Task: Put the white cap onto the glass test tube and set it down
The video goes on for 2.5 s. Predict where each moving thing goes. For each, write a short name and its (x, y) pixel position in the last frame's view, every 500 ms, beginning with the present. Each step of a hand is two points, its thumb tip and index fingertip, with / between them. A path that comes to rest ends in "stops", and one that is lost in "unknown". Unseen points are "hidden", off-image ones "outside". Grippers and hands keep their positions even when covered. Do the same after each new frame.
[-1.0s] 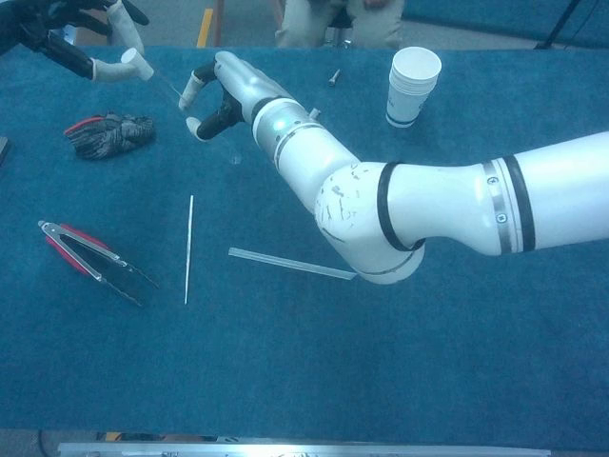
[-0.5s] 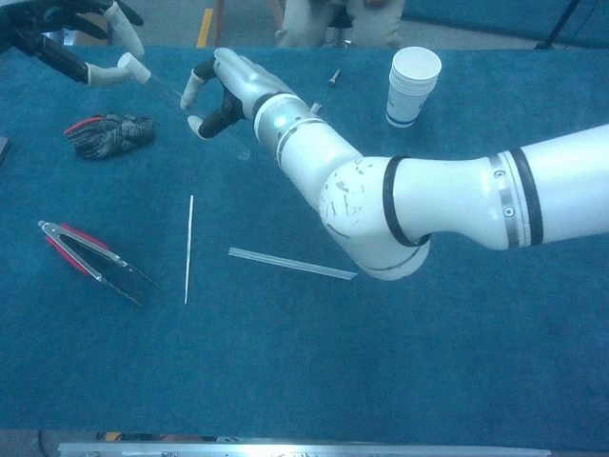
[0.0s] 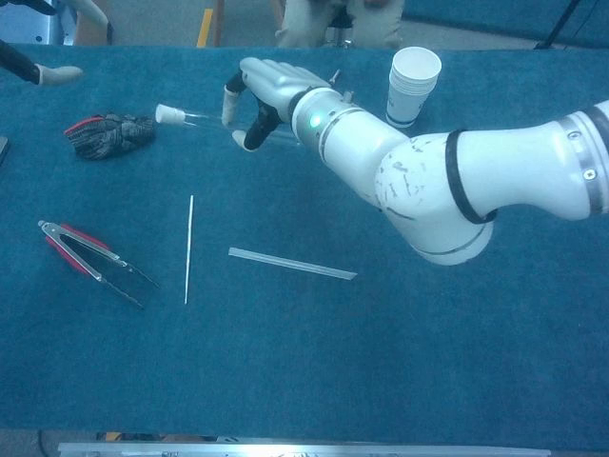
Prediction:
glass test tube: (239, 129) (261, 162) (271, 183) (272, 189) stops
white cap: (170, 115) (200, 163) (214, 198) (215, 209) stops
left robot hand: (80, 72)/(105, 23) (30, 81)/(52, 26) (10, 90)/(31, 35) (9, 90)/(29, 36) outside outside
right robot hand: (236, 134)/(226, 124) (260, 170)/(252, 160) (269, 190)/(255, 171) (273, 180)/(252, 143) (337, 139)/(310, 86) (458, 125)/(431, 56)

